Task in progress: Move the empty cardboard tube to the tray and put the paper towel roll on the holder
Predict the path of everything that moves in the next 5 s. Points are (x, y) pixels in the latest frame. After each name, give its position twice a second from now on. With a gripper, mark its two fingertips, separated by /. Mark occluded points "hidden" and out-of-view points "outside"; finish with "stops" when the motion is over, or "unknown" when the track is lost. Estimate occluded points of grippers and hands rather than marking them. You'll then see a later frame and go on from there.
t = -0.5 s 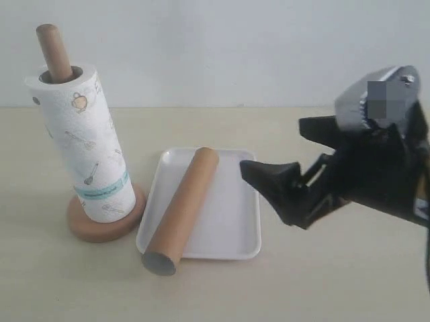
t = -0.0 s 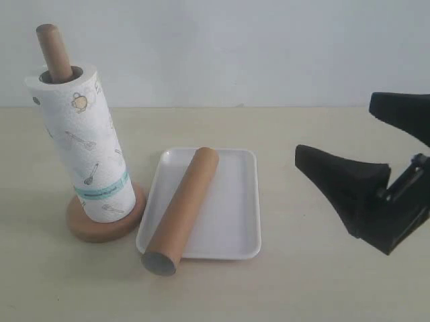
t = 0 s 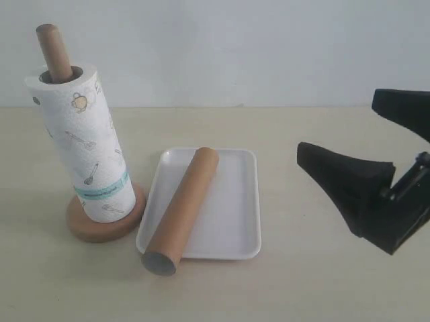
robot's right gripper: (301, 150)/(373, 98) (309, 143)/(382, 89) (321, 162)/(394, 116) (323, 125)/(396, 96) (343, 52)/(408, 43) (373, 98)/(379, 98) (374, 128)/(379, 128) outside outside outside outside

